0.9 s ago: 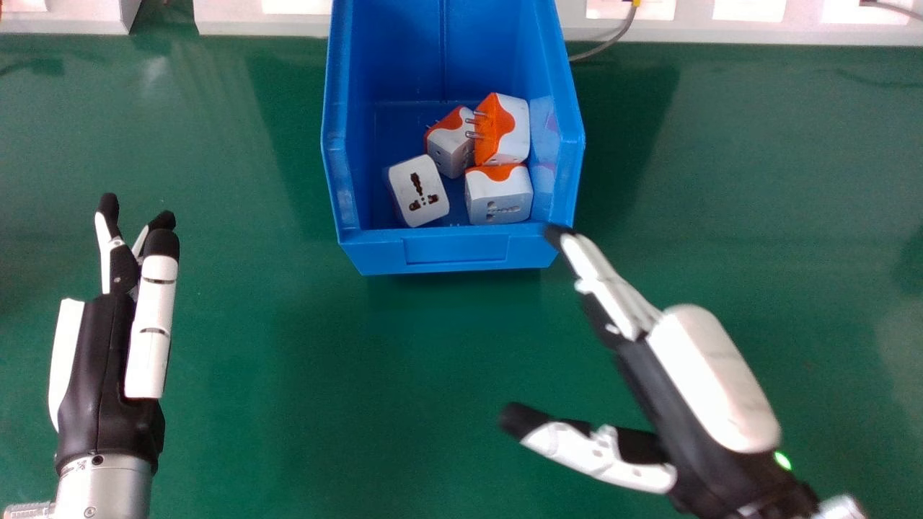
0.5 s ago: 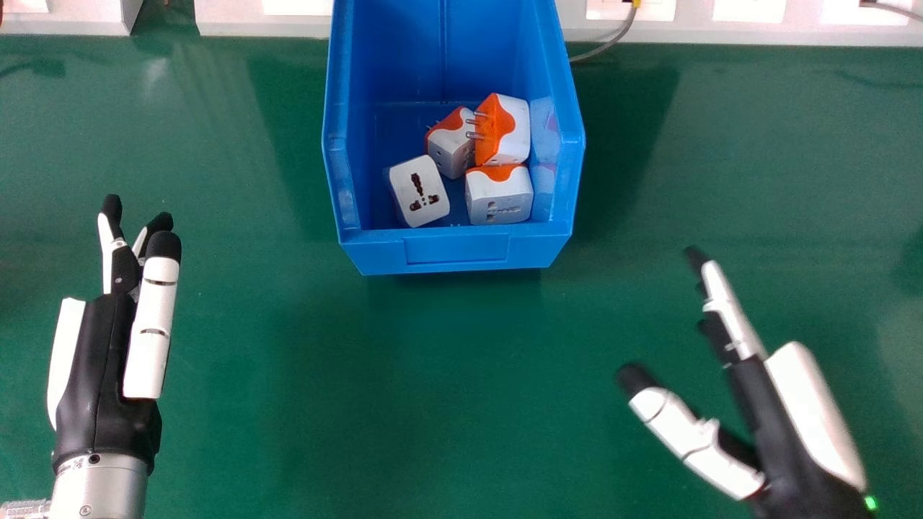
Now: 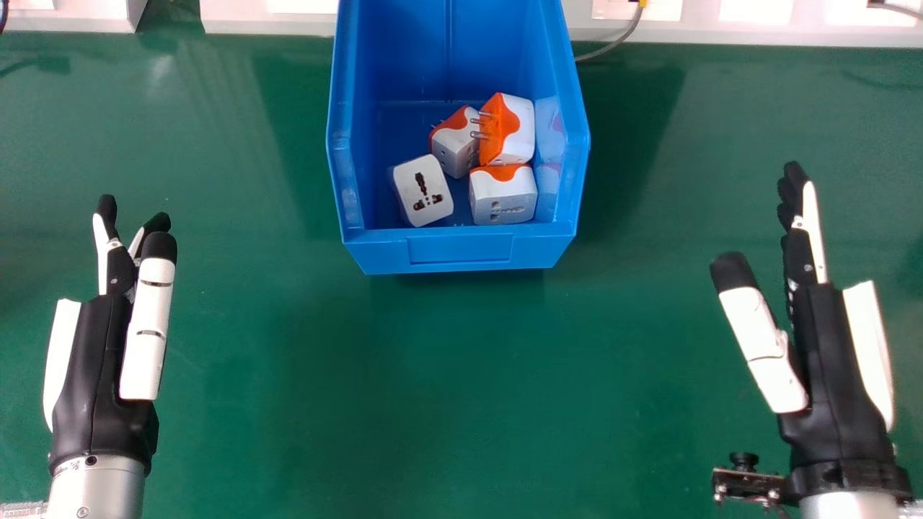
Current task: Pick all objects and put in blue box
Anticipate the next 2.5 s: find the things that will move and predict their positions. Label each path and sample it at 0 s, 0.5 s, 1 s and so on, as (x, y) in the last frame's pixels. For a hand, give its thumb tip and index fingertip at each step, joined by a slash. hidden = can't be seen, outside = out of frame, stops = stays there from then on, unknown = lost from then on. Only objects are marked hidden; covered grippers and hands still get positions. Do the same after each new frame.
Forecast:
left robot hand: (160, 238)/(163, 219) (159, 239)/(162, 221) (161, 241)/(169, 222) (164, 249)/(175, 232) stops
right robot hand: (727, 261)/(793, 169) (728, 277)/(795, 186) (734, 273)/(791, 194) (725, 267)/(777, 193) (733, 254)/(777, 186) (751, 254)/(772, 196)

